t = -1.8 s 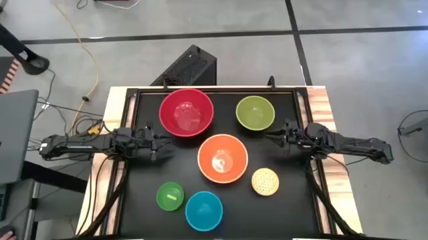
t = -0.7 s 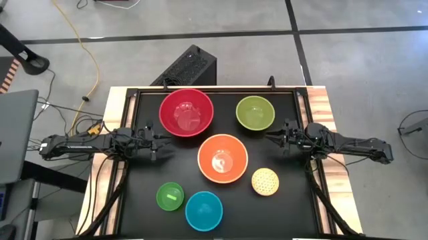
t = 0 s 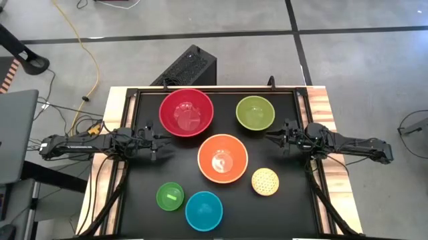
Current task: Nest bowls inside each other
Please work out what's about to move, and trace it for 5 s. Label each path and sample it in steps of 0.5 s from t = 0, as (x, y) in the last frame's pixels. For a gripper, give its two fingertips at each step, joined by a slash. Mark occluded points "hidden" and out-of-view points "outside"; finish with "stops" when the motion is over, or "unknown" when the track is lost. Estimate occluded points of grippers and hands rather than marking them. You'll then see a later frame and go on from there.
orange bowl: (223, 159) (223, 159) (223, 159) (223, 159) (223, 159) (222, 159) (222, 159) (222, 159) (221, 160) (201, 132) (184, 113)
left gripper: (172, 138)/(172, 140) (170, 134)/(171, 138) (169, 131)/(171, 136) (169, 130)/(171, 135) (170, 132)/(171, 137) (170, 136)/(170, 141) (168, 143)/(168, 147) (168, 145)/(168, 150) (167, 147)/(167, 152) (167, 142)/(166, 147) (167, 137)/(167, 141)
right gripper: (265, 133)/(265, 136) (270, 122)/(270, 125) (275, 111)/(274, 115) (265, 111)/(265, 116) (245, 118)/(245, 124) (236, 131)/(238, 137) (234, 148)/(238, 152) (233, 155)/(237, 158) (231, 151)/(234, 153) (217, 123)/(219, 125) (203, 106)/(205, 108)

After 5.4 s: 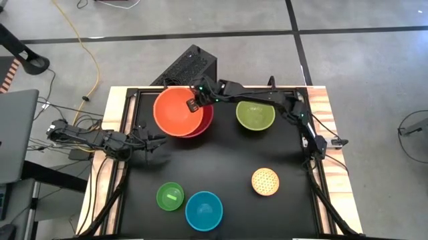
orange bowl: (179, 112) (185, 114) stops
lime green bowl: (255, 113) (255, 113) (255, 113) (255, 113) (255, 113) (255, 113) (255, 113) (255, 113) (253, 111) (242, 107) (198, 107)
right gripper: (196, 105)/(198, 107) (198, 104)/(201, 106) (198, 102)/(202, 106) (205, 105)/(211, 110) (224, 108)/(230, 113) (245, 111)/(252, 115) (264, 106)/(270, 111) (267, 106)/(270, 109) (266, 104)/(268, 106) (256, 101)/(258, 103) (215, 101)/(217, 103)

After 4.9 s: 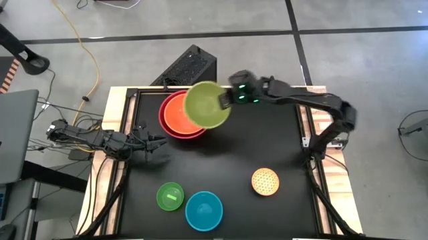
lime green bowl: (207, 105) (187, 110) (184, 112) (185, 113) stops
blue bowl: (204, 211) (204, 211) (204, 211) (204, 211) (204, 211) (204, 211) (204, 211) (204, 211) (204, 211) (203, 202) (191, 156)
right gripper: (225, 100)/(227, 102) (201, 103)/(203, 105) (195, 104)/(197, 106) (196, 105)/(198, 107) (196, 104)/(202, 109) (201, 132)/(208, 135) (205, 181)/(213, 182) (207, 200)/(214, 202) (209, 201)/(213, 203) (208, 193)/(211, 194) (199, 148)/(201, 150)

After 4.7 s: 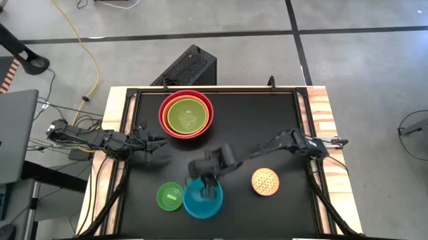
blue bowl: (203, 197) (184, 128) (183, 111) (185, 112) (186, 113) (187, 114) stops
right gripper: (207, 187)/(210, 189) (193, 122)/(195, 124) (192, 106)/(194, 108) (194, 106)/(196, 108) (195, 107)/(197, 109) (195, 108)/(197, 110) (194, 109)/(196, 111) (193, 110)/(195, 112) (193, 108)/(197, 112) stops

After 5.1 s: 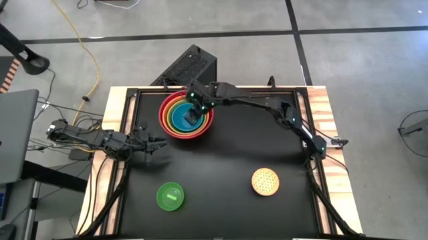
small perforated peach bowl: (265, 181) (265, 181) (265, 181) (265, 181) (265, 181) (265, 182) (260, 177) (233, 155) (207, 132) (187, 114) (189, 116)
right gripper: (191, 113)/(197, 117) (209, 169)/(216, 171) (227, 206)/(234, 206) (243, 195)/(249, 197) (258, 183)/(263, 187) (267, 177)/(271, 181) (263, 173)/(265, 175) (238, 150)/(240, 152) (213, 127)/(215, 129) (193, 110)/(195, 112) (194, 112)/(196, 114)

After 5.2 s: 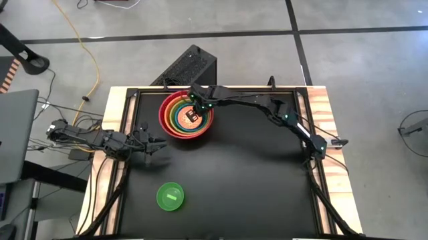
small translucent green bowl: (170, 196) (170, 196) (170, 196) (170, 196) (170, 196) (170, 196) (170, 196) (169, 195) (173, 195) (180, 158) (187, 120)
right gripper: (194, 113)/(197, 115) (191, 109)/(197, 114) (189, 115)/(194, 119) (183, 175)/(191, 178) (182, 191)/(189, 194) (179, 189)/(186, 193) (179, 191)/(185, 194) (180, 191)/(182, 193) (182, 190)/(184, 192) (188, 154)/(190, 156) (193, 118)/(195, 120)

